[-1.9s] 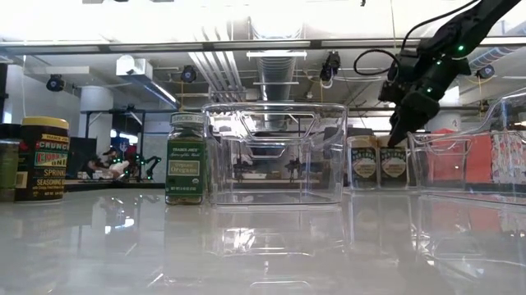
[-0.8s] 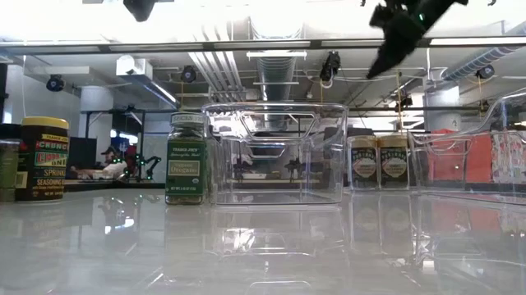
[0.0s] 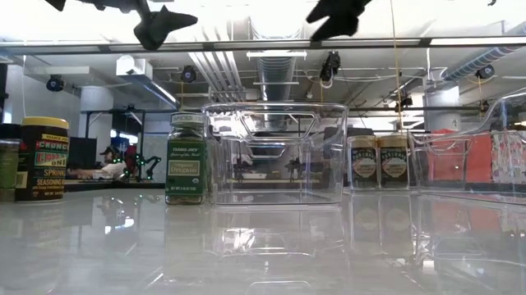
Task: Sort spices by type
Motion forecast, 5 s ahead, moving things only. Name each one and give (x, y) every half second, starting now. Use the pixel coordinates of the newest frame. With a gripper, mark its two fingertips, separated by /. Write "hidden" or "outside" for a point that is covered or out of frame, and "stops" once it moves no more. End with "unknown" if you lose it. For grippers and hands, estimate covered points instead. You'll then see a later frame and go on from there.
yellow-lidded chili onion seasoning can: (42, 158) (42, 158) (42, 158) (42, 158) (42, 158) (42, 158) (44, 156) (59, 132) (86, 96) (111, 112) (114, 139)
robot's left gripper: (196, 19)/outside (170, 44)/(158, 4) (108, 77)/(97, 48) (60, 106)/(71, 89) (42, 124)/(62, 117) (39, 137)/(63, 135) (31, 143)/(49, 143) (58, 117)/(72, 111) (79, 69)/(73, 53) (117, 100)/(100, 90) (125, 121)/(94, 116)
robot's right gripper: (304, 23)/(308, 40) (247, 0)/(257, 32) outside/(219, 27) (204, 15)/(215, 40) (207, 13)/(217, 37) (209, 14)/(218, 39) (214, 10)/(220, 33) outside outside outside outside

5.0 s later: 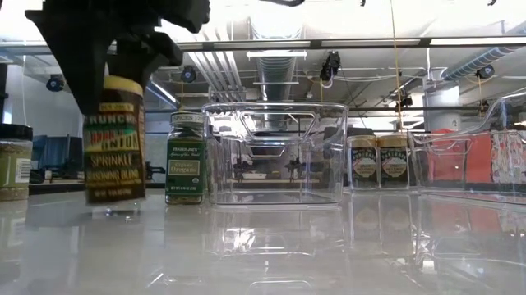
yellow-lidded chili onion seasoning can: (114, 139) (116, 150) (116, 150) (116, 150) (116, 150) (118, 102) (120, 54) (122, 7) (199, 68) (241, 123) (233, 152)
robot's left gripper: (125, 121)/(94, 116) (135, 129)/(100, 125) (132, 64)/(93, 41) outside (65, 36)/outside (65, 49)/(36, 11) (72, 49)/(47, 13) (65, 27)/outside outside outside outside
robot's right gripper: outside outside outside outside (77, 43)/(129, 76) (89, 92)/(136, 111) (98, 117)/(129, 126) outside (247, 8)/(253, 23) (225, 105)/(231, 112) (225, 130)/(231, 136)

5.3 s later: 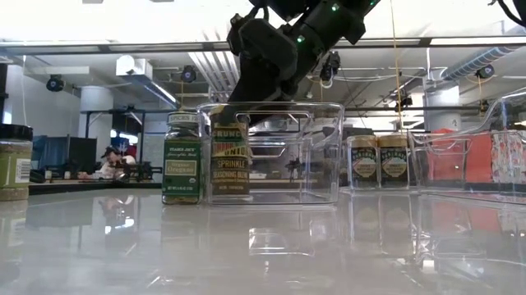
yellow-lidded chili onion seasoning can: hidden hidden hidden hidden hidden hidden hidden hidden hidden (2, 111) (48, 118)
robot's left gripper: outside outside outside outside outside outside outside outside outside outside (49, 105)/(17, 91)
robot's right gripper: (220, 127)/(227, 135) (219, 127)/(228, 136) (208, 92)/(220, 110) (189, 5)/(200, 37) outside/(194, 12) outside/(193, 1) outside/(198, 0) outside/(204, 4) outside outside outside

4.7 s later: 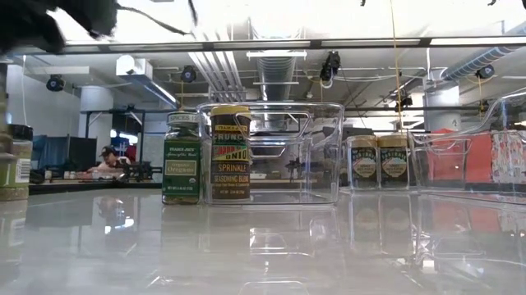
yellow-lidded chili onion seasoning can: (2, 111) (64, 128) (98, 146) (114, 152) (115, 152) (115, 152) (115, 152) (115, 152) (115, 152) (115, 141) (109, 82)
robot's left gripper: outside (81, 118)/(52, 108) (93, 130)/(65, 123) (104, 122)/(62, 111) (76, 27)/outside outside outside outside (100, 10)/outside (100, 17)/outside (100, 15)/outside
robot's right gripper: outside outside outside outside outside outside outside/(129, 20) (92, 64)/(127, 91) (97, 113)/(132, 126) (103, 124)/(127, 132) (100, 42)/(120, 61)

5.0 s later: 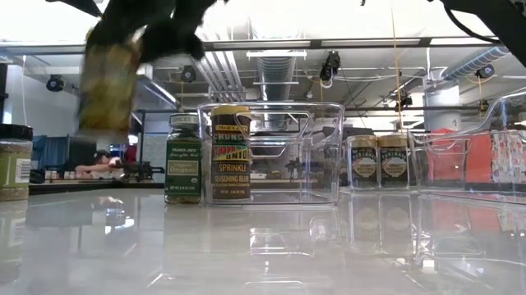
yellow-lidded chili onion seasoning can: (109, 82) (224, 45) (290, 49) (282, 110) (273, 141) (279, 151) stops
robot's left gripper: (100, 15)/outside (105, 10)/outside outside (120, 1)/outside (118, 1)/outside (119, 0)/outside outside (113, 1)/outside (131, 29)/(128, 4) (72, 99)/(79, 90) (44, 117)/(52, 112)
robot's right gripper: (100, 42)/(120, 61) outside (294, 39)/(293, 51) (272, 95)/(271, 102) (268, 124)/(268, 127) (271, 130)/(270, 133) (261, 100)/(262, 109) (247, 19)/(247, 43) outside/(243, 9) outside outside/(246, 1)

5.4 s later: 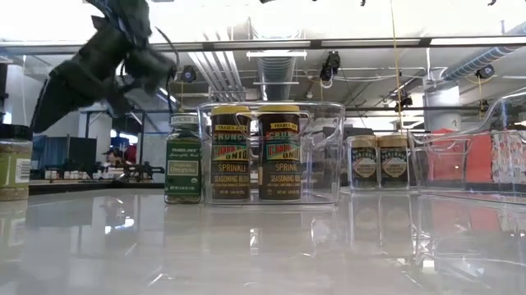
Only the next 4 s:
black-lidded spice jar with light green label: (11, 162) (11, 162) (17, 159) (46, 137) (65, 96) (61, 59) (118, 57) (59, 100) (51, 137)
robot's left gripper: (30, 133)/(33, 133) (5, 140)/(5, 142) (7, 149)/(8, 150) (51, 128)/(50, 126) (67, 80)/(38, 69) (94, 62)/(48, 64) (135, 39)/(92, 52) (81, 72)/(25, 83) (79, 116)/(31, 123)
robot's right gripper: outside/(259, 2) outside outside outside outside outside outside outside outside

